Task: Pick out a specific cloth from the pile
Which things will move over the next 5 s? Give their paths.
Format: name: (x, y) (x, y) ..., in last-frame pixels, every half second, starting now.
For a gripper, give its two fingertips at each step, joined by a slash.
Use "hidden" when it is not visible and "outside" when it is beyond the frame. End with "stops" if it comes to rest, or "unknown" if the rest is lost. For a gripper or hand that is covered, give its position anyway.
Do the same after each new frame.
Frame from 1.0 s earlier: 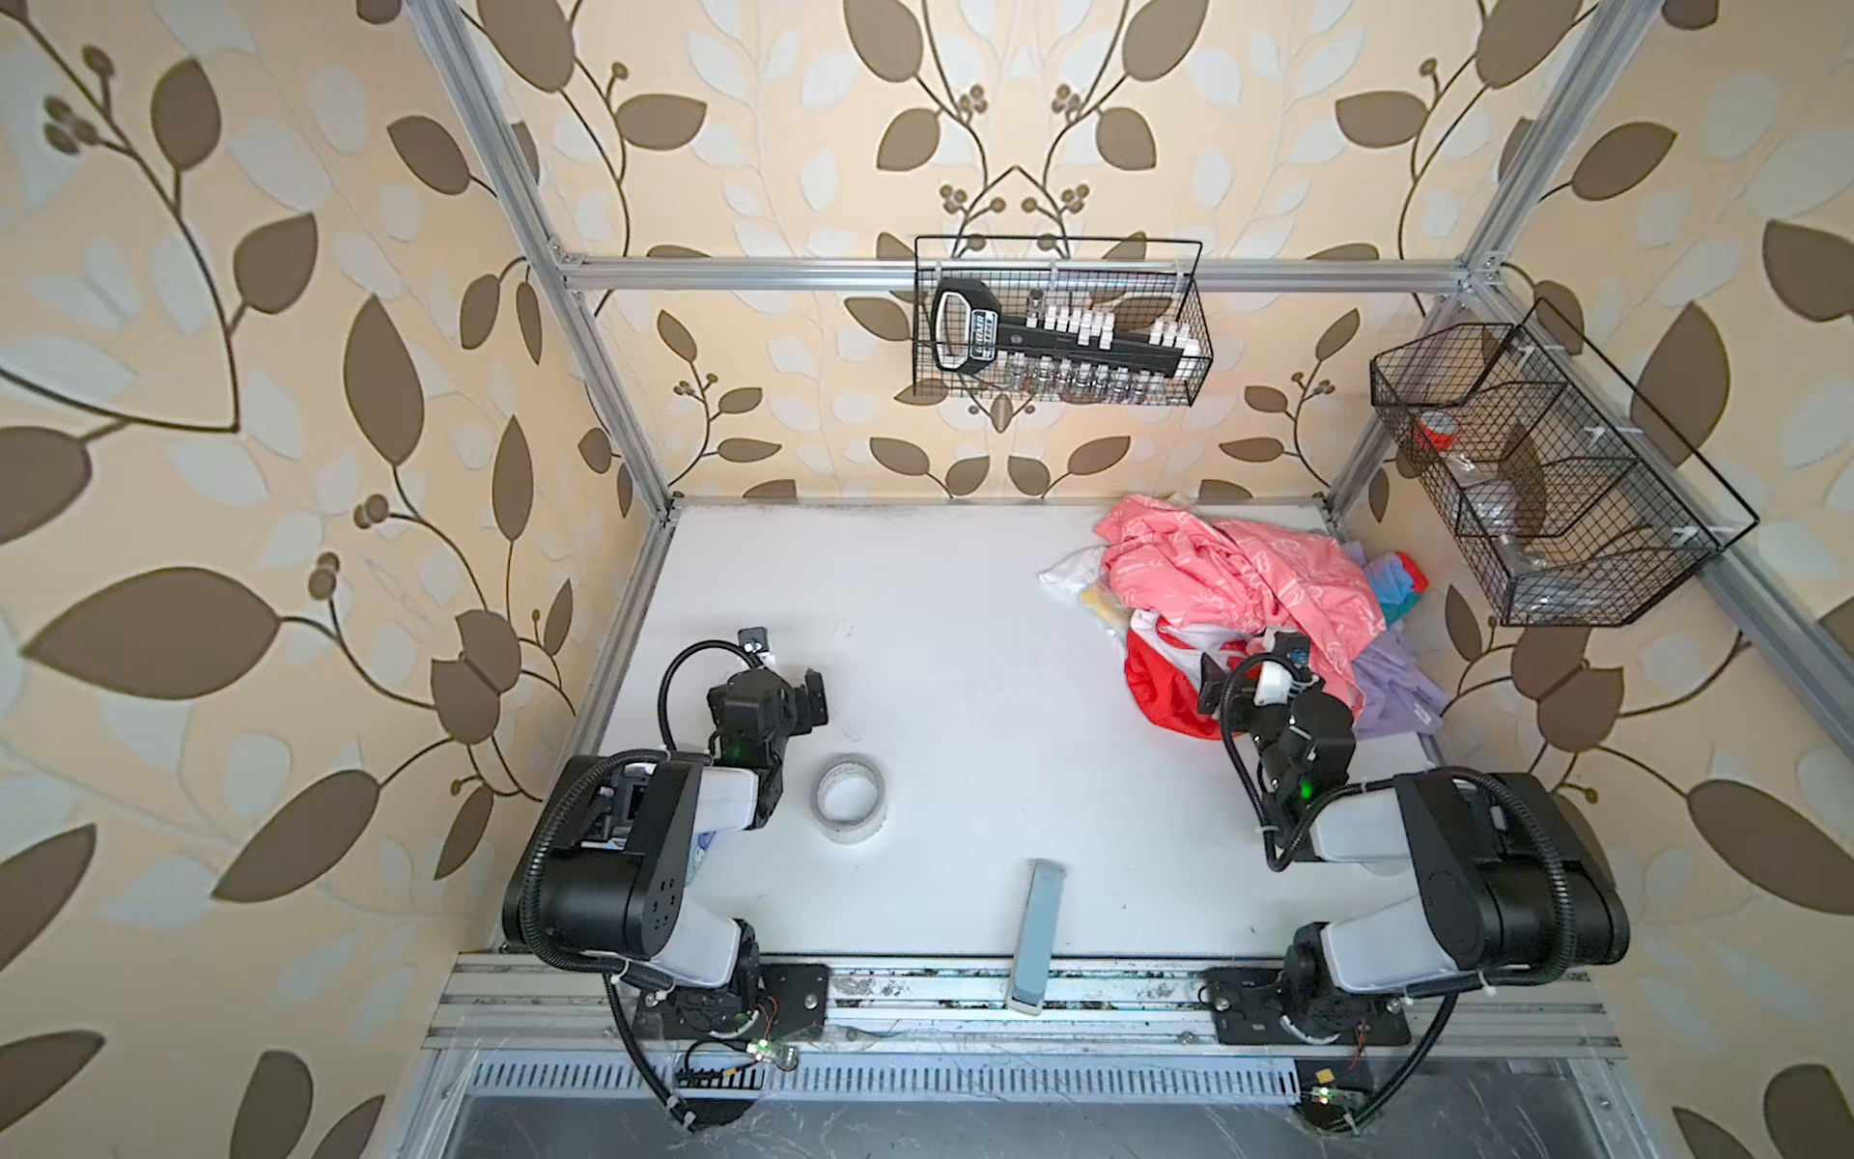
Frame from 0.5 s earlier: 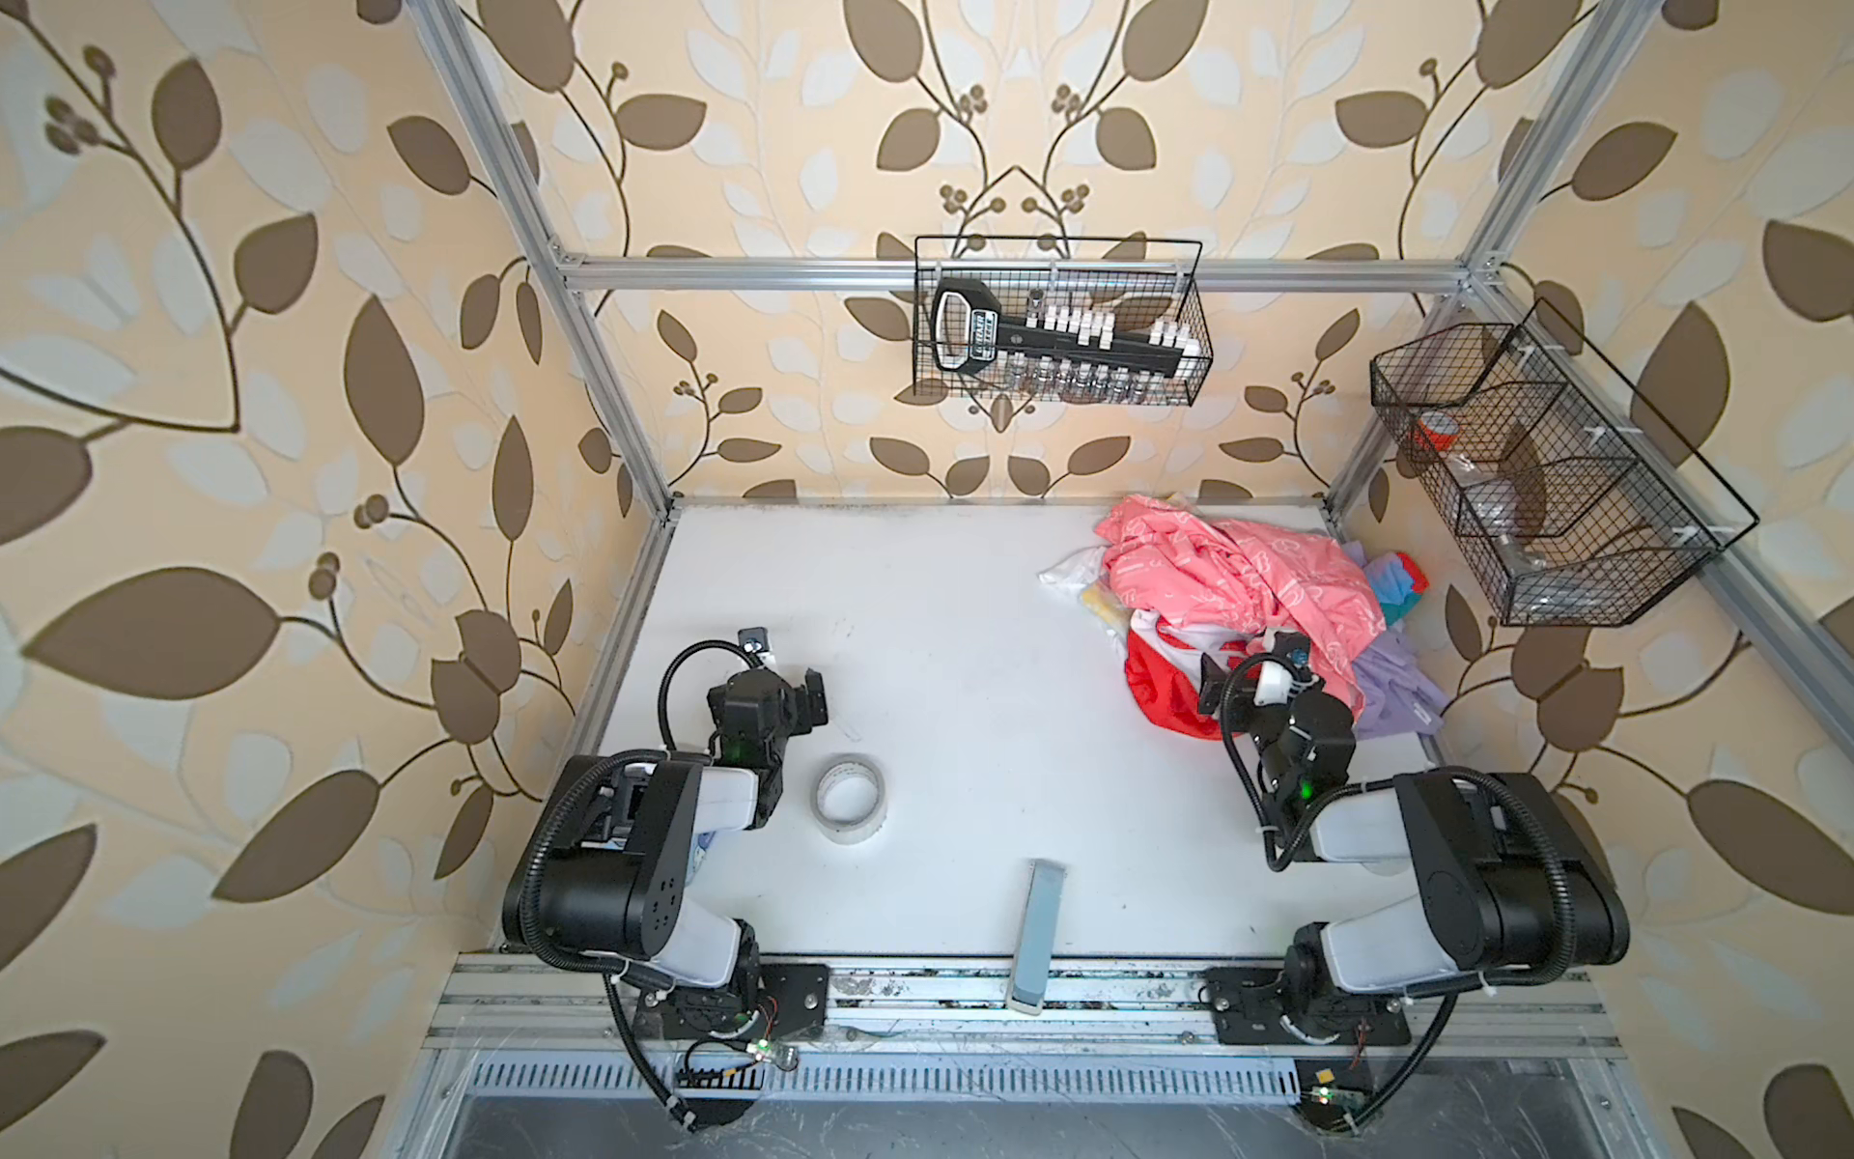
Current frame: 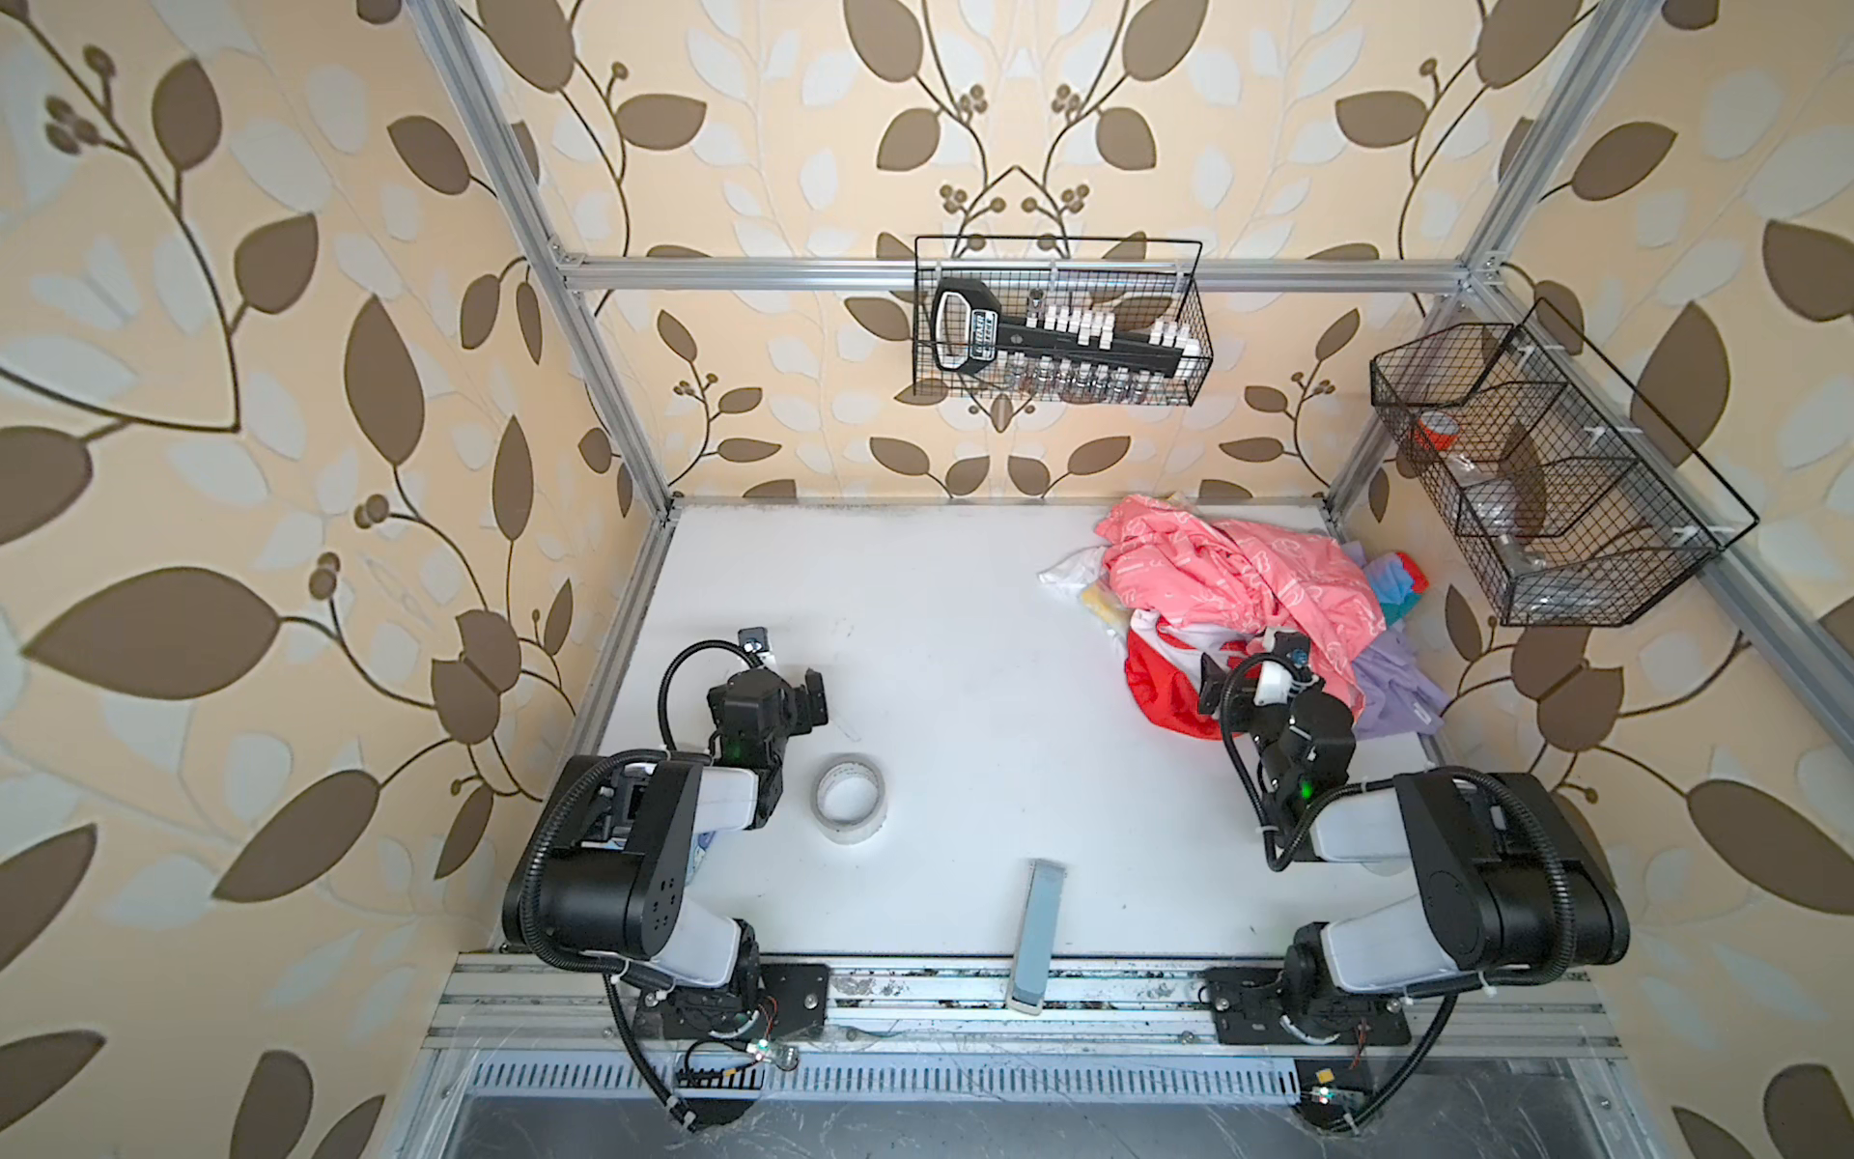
red, white and rainbow cloth: (1237, 643) (1237, 643) (1237, 643) (1237, 643) (1237, 643) (1245, 638) (1262, 589) (1288, 536) (1286, 475) (1182, 478) (951, 536)
left gripper: (747, 675)/(817, 672) (733, 650)/(807, 647) (757, 632)/(832, 623) (858, 743)/(899, 689) (869, 761)/(909, 709) (872, 767)/(915, 715) (875, 771)/(918, 721) (875, 771)/(918, 721) (875, 773)/(918, 724) (875, 774)/(916, 724) (860, 788)/(898, 727)
right gripper: (1205, 655)/(1283, 664) (1218, 630)/(1298, 639) (1204, 600)/(1280, 611) (1146, 647)/(1197, 658) (1141, 676)/(1185, 688) (1171, 651)/(1185, 657) (1238, 557)/(1250, 563) (1301, 461)/(1313, 466) (1316, 379)/(1328, 385) (1246, 368)/(1257, 374) (1020, 377)/(1032, 382)

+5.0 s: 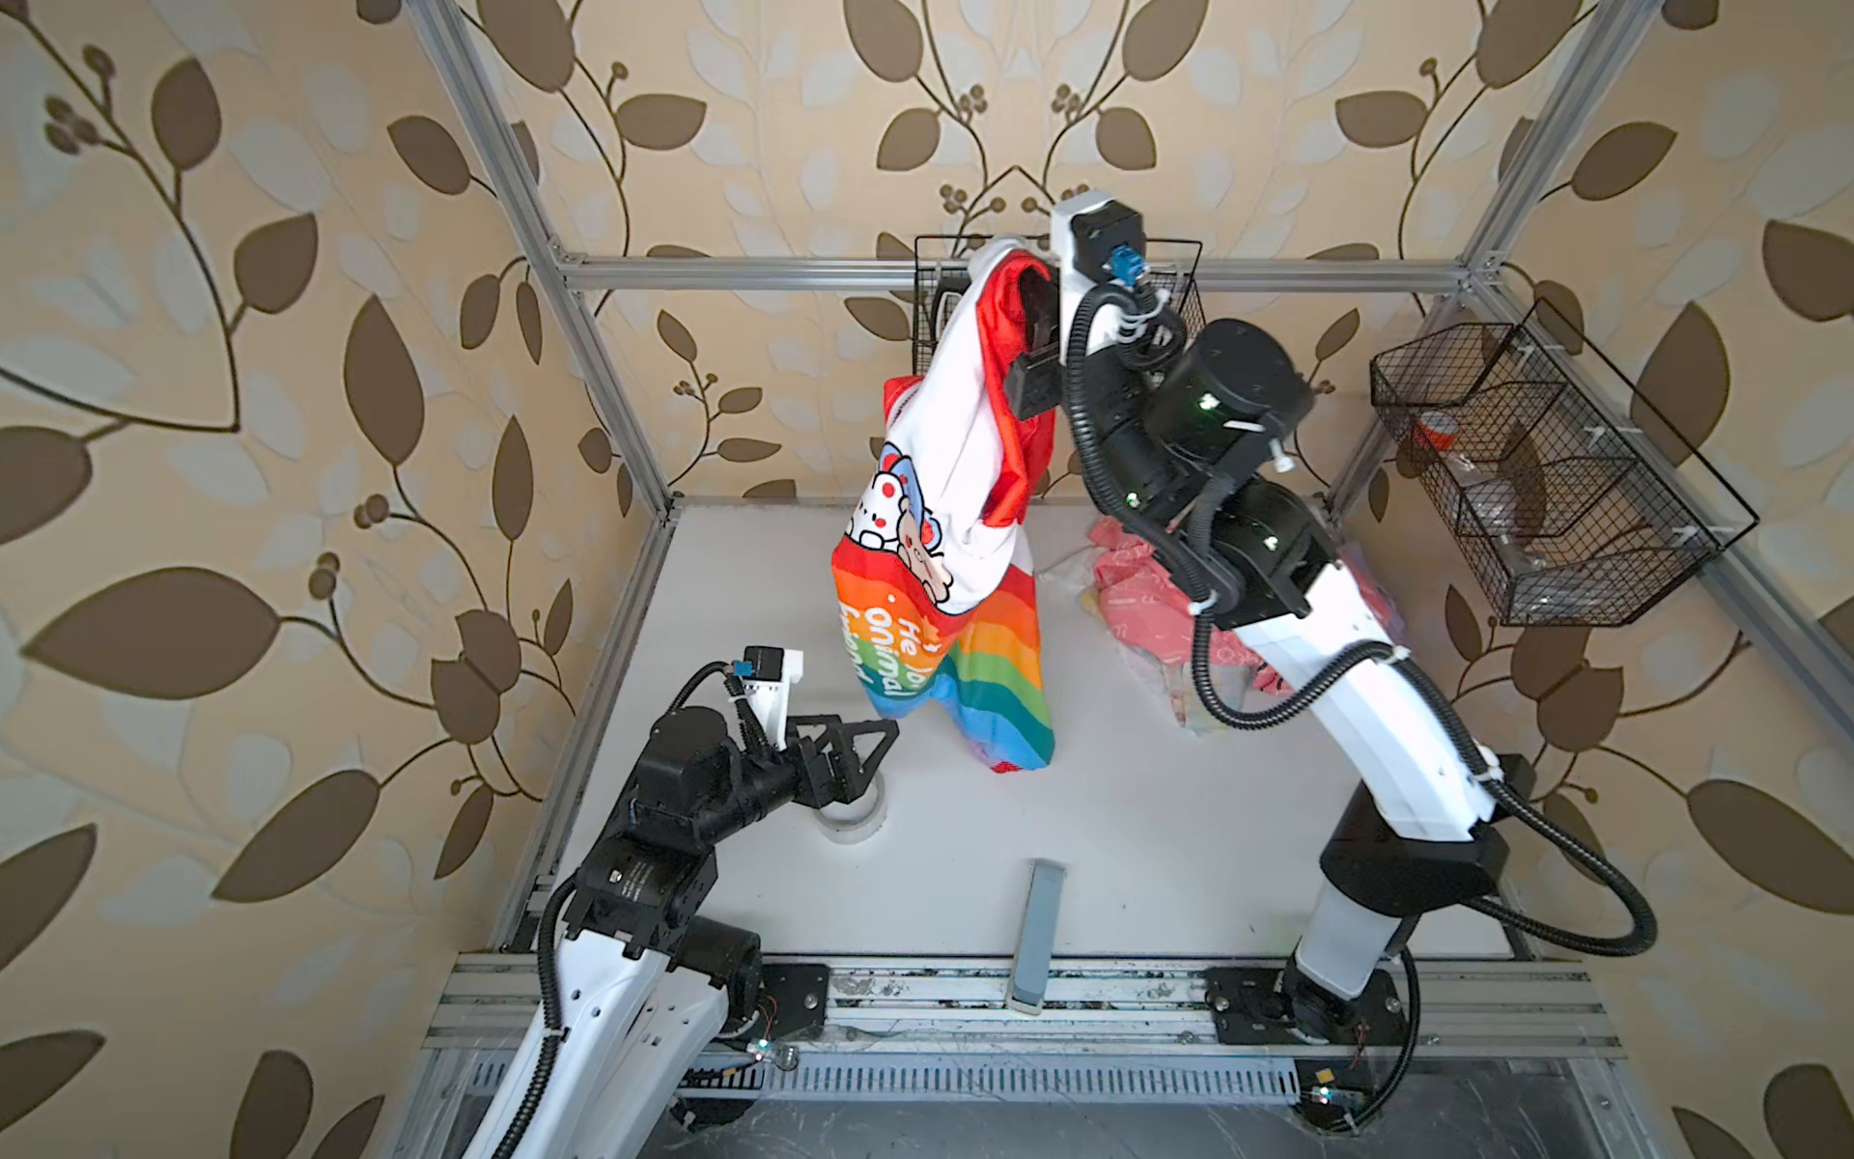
red, white and rainbow cloth: (950, 536) (913, 585) (909, 624) (887, 625) (843, 618) (814, 620) stops
left gripper: (860, 788)/(898, 727) (857, 785)/(895, 721) (857, 786)/(894, 722) (855, 788)/(893, 724) (854, 788)/(891, 724) (852, 788)/(886, 721) (855, 782)/(886, 716) (805, 698)/(852, 681) (724, 687)/(820, 672) stops
right gripper: (1020, 377)/(1031, 382) (941, 466)/(953, 472) (941, 582)/(952, 586) (912, 633)/(921, 638) (874, 632)/(886, 643) (849, 635)/(869, 658) (956, 620)/(988, 658) (1190, 649)/(1257, 664) (1194, 669)/(1275, 675) (1196, 661)/(1278, 666) (1211, 655)/(1289, 666)

